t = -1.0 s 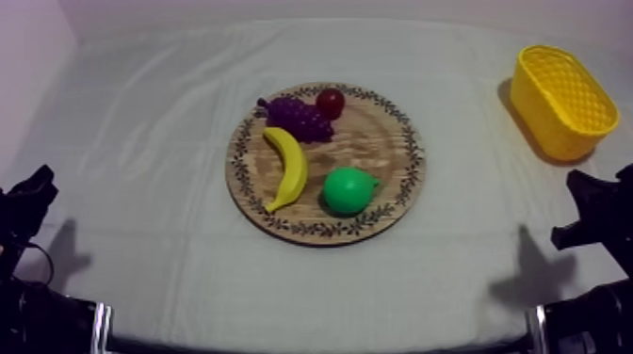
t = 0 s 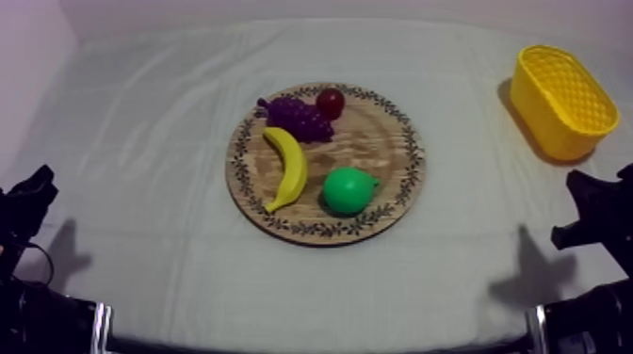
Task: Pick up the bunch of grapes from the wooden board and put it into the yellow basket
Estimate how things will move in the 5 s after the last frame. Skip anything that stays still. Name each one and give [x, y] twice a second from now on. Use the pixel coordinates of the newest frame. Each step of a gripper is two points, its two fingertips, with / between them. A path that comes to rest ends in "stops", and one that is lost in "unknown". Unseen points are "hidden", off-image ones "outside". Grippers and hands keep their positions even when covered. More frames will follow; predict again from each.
robot's right gripper: [583, 184]/[583, 184] [582, 178]/[583, 178] [599, 92]/[600, 92] outside outside [384, 21]/[385, 20] [342, 57]/[352, 38] [320, 93]/[347, 43] [307, 121]/[331, 76] [302, 130]/[325, 88] [301, 139]/[319, 105]

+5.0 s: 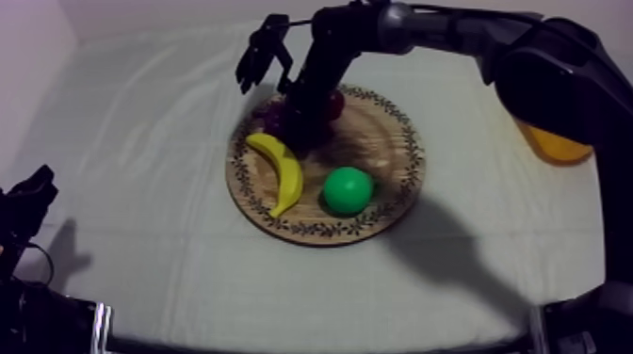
purple bunch of grapes: [295, 127] [337, 96] [378, 65] [438, 31] [522, 30] [546, 67] [566, 104] [568, 109] stops
robot's right gripper: [301, 139]/[319, 105] [317, 129]/[333, 96] [363, 97]/[383, 62] [435, 48]/[465, 24] [517, 38]/[549, 31] [545, 63]/[579, 61] [554, 60]/[600, 61] [575, 53]/[607, 54] [592, 94]/[597, 93] [577, 177]/[578, 177] [576, 185]/[576, 185]

